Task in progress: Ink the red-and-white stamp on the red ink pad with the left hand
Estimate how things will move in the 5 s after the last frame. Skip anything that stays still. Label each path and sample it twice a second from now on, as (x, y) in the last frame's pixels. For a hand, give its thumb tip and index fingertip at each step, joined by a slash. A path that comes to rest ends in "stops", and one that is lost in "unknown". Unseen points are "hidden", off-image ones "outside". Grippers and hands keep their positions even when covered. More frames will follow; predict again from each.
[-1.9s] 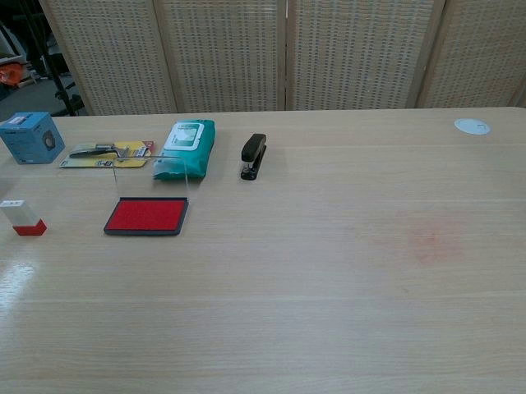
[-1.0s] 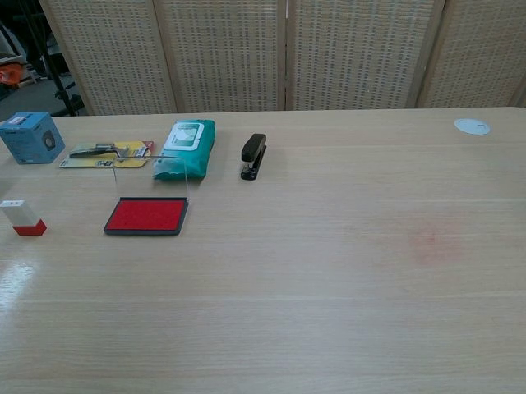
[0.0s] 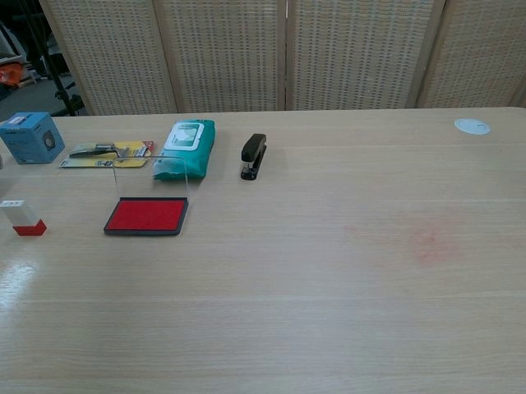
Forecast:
red-and-white stamp: (24, 218) (24, 218) (24, 218) (24, 218) (24, 218) (30, 212) (74, 176) (109, 188) (131, 199) (133, 203) (135, 206)
left robot hand: (0, 189)/(1, 168) (2, 204)/(11, 186) (11, 207)/(21, 193) (15, 210)/(22, 199) (18, 211)/(21, 203) (23, 205)/(27, 197) (66, 167)/(71, 159) (104, 181)/(109, 172) (127, 191)/(133, 182) (129, 196)/(135, 188) (133, 200)/(138, 192)

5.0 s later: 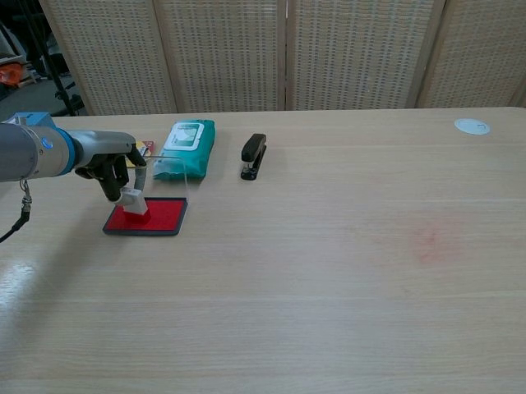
red-and-white stamp: (135, 206) (135, 206) (135, 206) (131, 209) (133, 207) (133, 208) (105, 195) (69, 197) (48, 215) (51, 221) (54, 225)
left robot hand: (133, 200)/(138, 192) (135, 201)/(139, 192) (133, 201)/(138, 193) (128, 205)/(134, 196) (129, 204)/(136, 195) (129, 204)/(136, 195) (100, 190)/(107, 182) (64, 191)/(71, 183) (43, 209)/(49, 201) (46, 216)/(52, 207) (50, 218)/(57, 210)

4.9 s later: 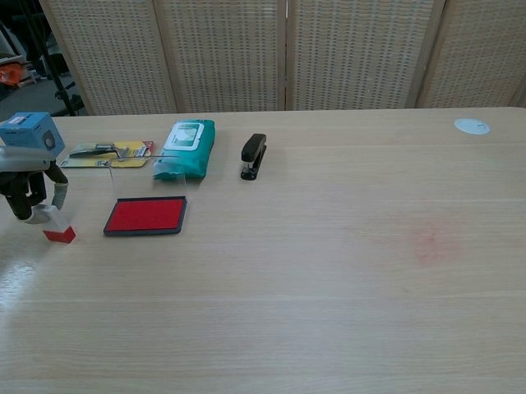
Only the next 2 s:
left robot hand: (50, 218)/(56, 209) (52, 218)/(60, 211) (53, 217)/(59, 213) (44, 218)/(54, 213) (26, 185)/(62, 144)

